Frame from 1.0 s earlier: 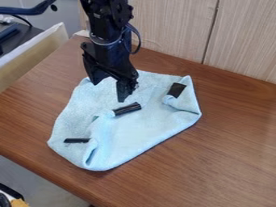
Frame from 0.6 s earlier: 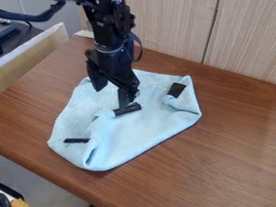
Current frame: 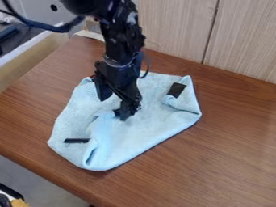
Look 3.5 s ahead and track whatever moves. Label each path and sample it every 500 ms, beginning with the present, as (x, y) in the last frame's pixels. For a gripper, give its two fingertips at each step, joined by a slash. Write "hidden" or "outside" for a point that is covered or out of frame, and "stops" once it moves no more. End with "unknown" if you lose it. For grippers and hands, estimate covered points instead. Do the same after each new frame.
light blue towel with black tabs: (119, 115) (118, 113) (116, 111) (107, 98) (109, 99) (114, 104) (122, 111) (122, 112)
black robot gripper: (102, 101)/(122, 120) (109, 106)/(120, 117) (111, 107)/(116, 113) (105, 87)/(110, 92) (124, 90)/(130, 95) (154, 107)/(160, 114) (169, 138)/(175, 145) (167, 144)/(173, 152)

